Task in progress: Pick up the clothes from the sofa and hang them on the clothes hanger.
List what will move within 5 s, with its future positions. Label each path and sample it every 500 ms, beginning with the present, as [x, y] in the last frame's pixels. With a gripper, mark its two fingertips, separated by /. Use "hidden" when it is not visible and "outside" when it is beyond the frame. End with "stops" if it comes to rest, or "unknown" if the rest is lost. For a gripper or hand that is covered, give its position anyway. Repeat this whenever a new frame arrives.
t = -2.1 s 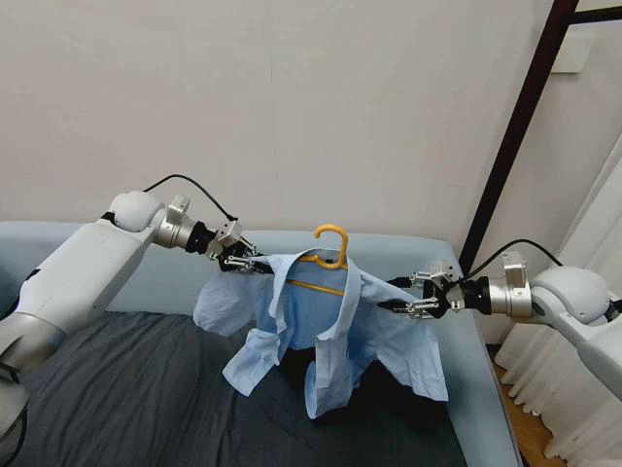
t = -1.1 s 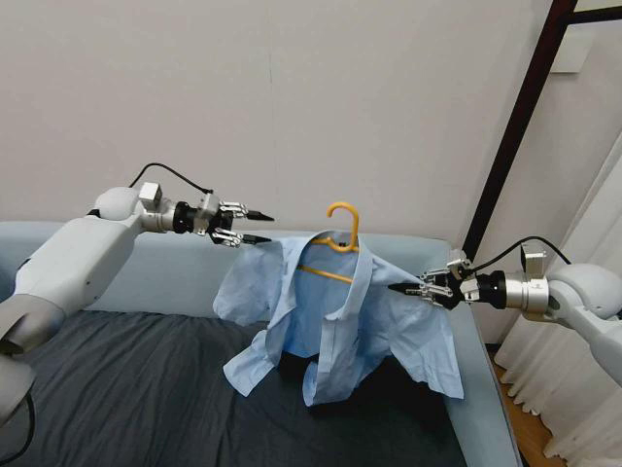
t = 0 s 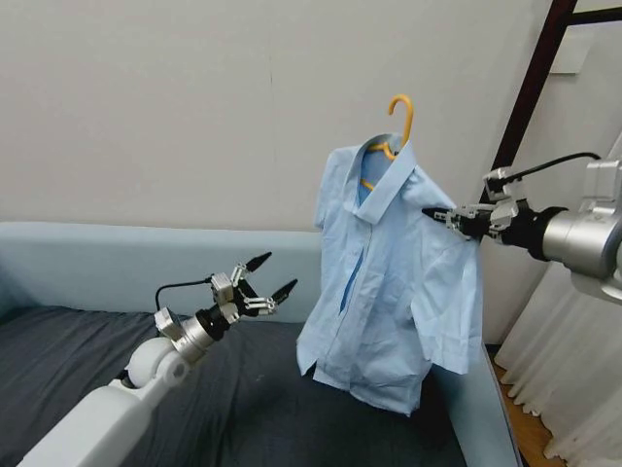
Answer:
light blue shirt: [397, 274] [398, 277] [399, 280] [399, 276] [396, 279] [397, 267] [395, 265] [393, 264] [392, 260] [393, 250] [393, 239]
orange plastic hanger: [390, 170] [392, 170] [394, 170] [392, 167] [388, 170] [392, 163] [390, 162] [389, 160] [389, 157] [397, 147] [406, 138]
robot's left gripper: [272, 259]/[295, 284] [300, 255]/[325, 279] [331, 192]/[354, 221] [354, 209]/[362, 227] [359, 222]/[359, 222] [350, 194]/[350, 194] [354, 209]/[354, 210] [347, 201]/[347, 201] [325, 215]/[333, 222] [245, 249]/[272, 262] [209, 290]/[246, 299]
robot's right gripper: [431, 205]/[428, 206] [436, 200]/[434, 201] [436, 209]/[433, 209] [434, 208]/[431, 208] [432, 211]/[429, 211] [434, 205]/[431, 206] [427, 201]/[424, 202] [425, 203]/[423, 204] [428, 203]/[426, 204] [434, 214]/[431, 214] [430, 186]/[427, 186]

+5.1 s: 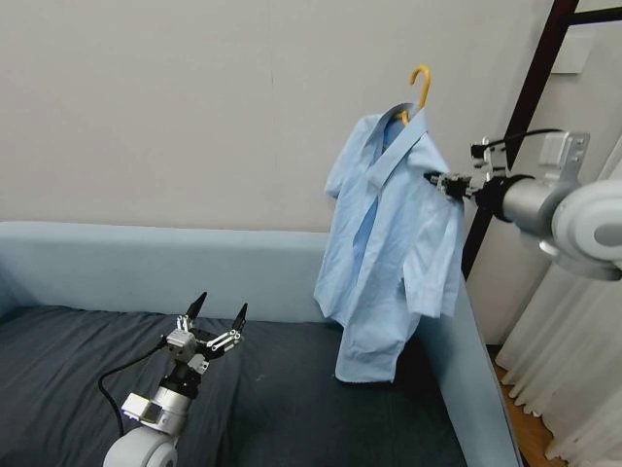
light blue shirt: [394, 236] [443, 206] [493, 175] [510, 176] [508, 205] [511, 198] [510, 184] [519, 178] stops
orange plastic hanger: [407, 136] [467, 86] [527, 35] [552, 30] [554, 63] [563, 57] [565, 52] [575, 59] [571, 60] stops
robot's left gripper: [206, 296]/[243, 306] [217, 296]/[255, 306] [215, 290]/[254, 300] [203, 284]/[243, 292] [195, 282]/[235, 290] [185, 280]/[227, 287] [183, 283]/[224, 289] [191, 286]/[231, 292] [189, 282]/[228, 289] [185, 274]/[224, 280] [183, 277]/[222, 283]
robot's right gripper: [434, 168]/[431, 168] [513, 119]/[509, 119] [544, 81]/[540, 80] [570, 60]/[564, 60] [568, 103]/[563, 103] [583, 74]/[578, 74] [572, 91]/[567, 90] [573, 96]/[568, 96] [562, 90]/[558, 89] [564, 85]/[561, 85] [555, 97]/[551, 97]

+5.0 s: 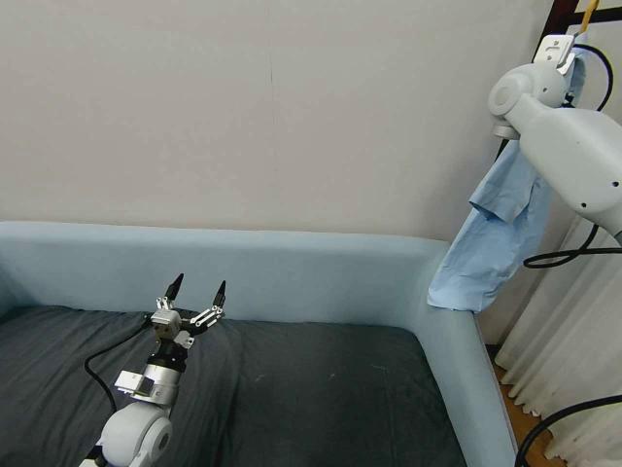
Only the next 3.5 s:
robot's left gripper: [183, 277]/[222, 283] [183, 279]/[222, 285] [184, 279]/[223, 285] [185, 282]/[224, 287] [176, 288]/[217, 292] [156, 291]/[200, 290] [172, 347]/[217, 339] [193, 356]/[236, 349]
robot's right gripper: [555, 97]/[551, 97] [562, 89]/[558, 89] [564, 96]/[561, 95] [541, 109]/[533, 107] [525, 81]/[494, 73] [455, 164]/[416, 163] [469, 309]/[427, 314] [483, 348]/[438, 348]

